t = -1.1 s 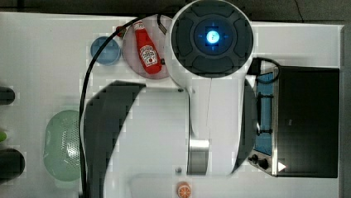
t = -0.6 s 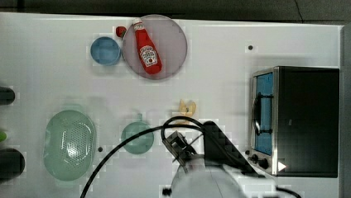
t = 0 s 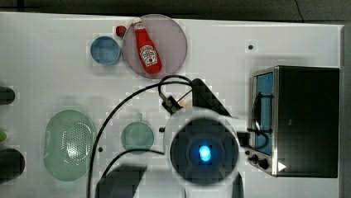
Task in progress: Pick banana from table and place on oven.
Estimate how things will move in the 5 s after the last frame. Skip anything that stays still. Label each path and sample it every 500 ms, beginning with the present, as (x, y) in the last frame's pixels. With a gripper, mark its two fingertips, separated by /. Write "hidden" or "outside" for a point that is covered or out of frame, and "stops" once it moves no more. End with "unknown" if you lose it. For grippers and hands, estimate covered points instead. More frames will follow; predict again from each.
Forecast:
peeled yellow toy banana: (186, 112) hidden hidden hidden hidden hidden hidden (205, 89) (254, 87) (305, 106) (319, 137)
gripper: (198, 136)/(176, 109) (195, 131)/(179, 109) (197, 127)/(182, 108) (191, 128)/(177, 111) (185, 124)/(179, 116) (186, 121)/(181, 115) (193, 111)/(186, 102) (203, 114)/(193, 100) (254, 102)/(246, 91) (320, 135)/(312, 126) (341, 154)/(326, 136)

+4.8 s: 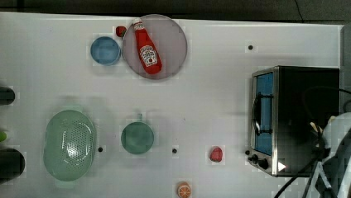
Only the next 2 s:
peeled yellow toy banana: (322, 132) (317, 142) (321, 142) stops
gripper: (334, 153)/(324, 141) (347, 149)/(325, 125) (308, 125)/(285, 103) (246, 130)/(218, 96) (215, 143)/(182, 104)

